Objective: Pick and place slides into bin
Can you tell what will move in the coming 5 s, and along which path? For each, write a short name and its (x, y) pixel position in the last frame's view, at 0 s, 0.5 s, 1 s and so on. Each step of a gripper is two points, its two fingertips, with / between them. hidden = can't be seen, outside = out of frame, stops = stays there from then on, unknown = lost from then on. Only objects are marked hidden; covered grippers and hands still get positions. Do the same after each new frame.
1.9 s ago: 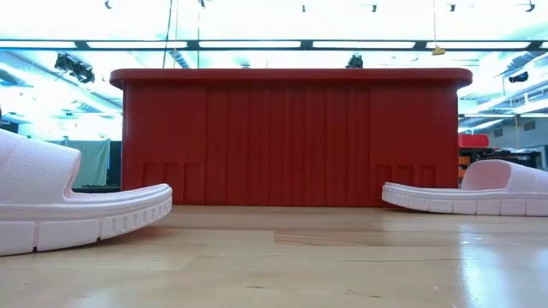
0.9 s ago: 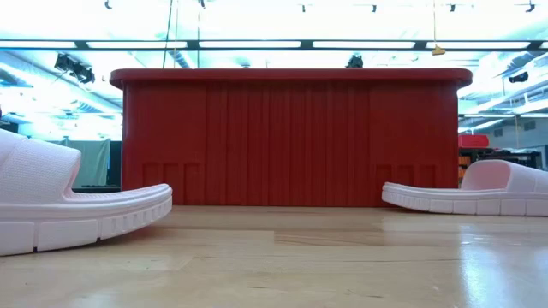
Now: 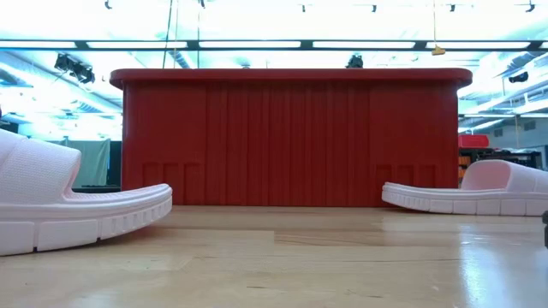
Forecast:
robot's right gripper: outside outside (467, 26)/(468, 29) outside (300, 78)/(301, 79) (293, 152)/(294, 153) (311, 166)/(320, 172) (317, 139)/(330, 148) (344, 94)/(356, 104) outside outside

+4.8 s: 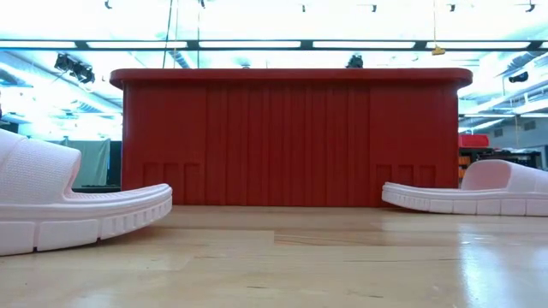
pink slide sandal: (51, 197) (51, 197) (51, 197) (58, 196) (69, 194) (94, 191) (97, 170) (107, 90) hidden hidden hidden
robot's left gripper: outside outside outside outside outside (60, 199)/(68, 175) (58, 186)/(57, 183) outside outside outside (249, 38)/(249, 38)

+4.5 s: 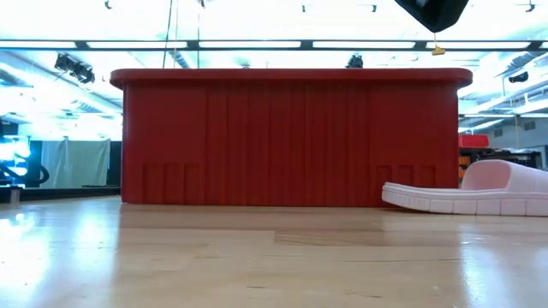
robot's left gripper: outside (249, 38)/(249, 38) (254, 81)/(254, 80) (254, 134)/(254, 134) (256, 158)/(257, 156) (220, 169)/(222, 167) (205, 132)/(204, 132) (228, 52)/(230, 50) outside outside outside
robot's right gripper: outside outside outside outside outside outside outside (387, 1)/(396, 52) outside outside (544, 161)/outside

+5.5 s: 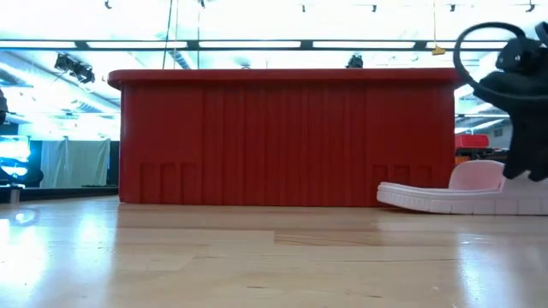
pink slide sandal: (482, 192) (488, 192) (494, 192) (483, 192) (465, 192) (465, 192) (465, 192) (465, 192) (457, 192) (420, 192) (401, 192)
red plastic bin: (288, 137) (288, 137) (288, 137) (287, 137) (286, 138) (286, 138) (286, 138) (286, 138) (282, 138) (266, 139) (266, 139)
robot's right gripper: (506, 174)/(531, 176) (510, 170)/(536, 168) outside (527, 195)/outside (476, 190)/(491, 193) (457, 127)/(473, 131) (510, 148)/(533, 149) (522, 176)/(544, 174) (487, 191)/(507, 194) (452, 177)/(471, 186) (438, 173)/(456, 185)

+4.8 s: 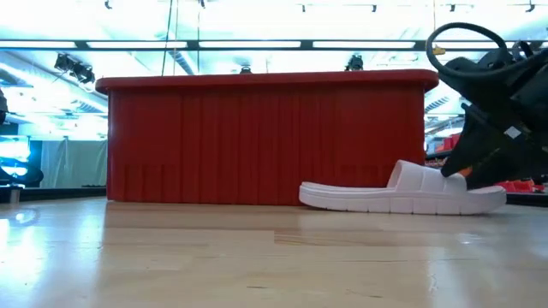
pink slide sandal: (405, 192) (394, 192) (396, 175) (315, 41) (287, 29) (262, 61) hidden hidden (218, 92) hidden hidden
robot's right gripper: (441, 173)/(460, 184) (433, 175)/(446, 183) (417, 147)/(417, 148) outside outside (267, 37)/(267, 37) (239, 92)/(239, 92) (230, 119)/(230, 119) (227, 63)/(227, 63) (232, 93)/(232, 93) (218, 99)/(223, 109)

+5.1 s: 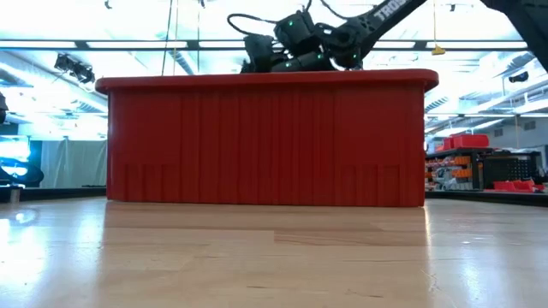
robot's left gripper: outside outside outside outside outside outside (130, 30)/(129, 22) (128, 35)/(125, 28) (137, 62)/(135, 56) (142, 69)/(140, 62) (141, 70)/(140, 63)
robot's right gripper: (216, 92)/(221, 104) (227, 44)/(231, 57) (258, 23)/(263, 34) outside outside outside (425, 16)/(414, 36) (446, 18)/(428, 39) (461, 14)/(439, 36) stops

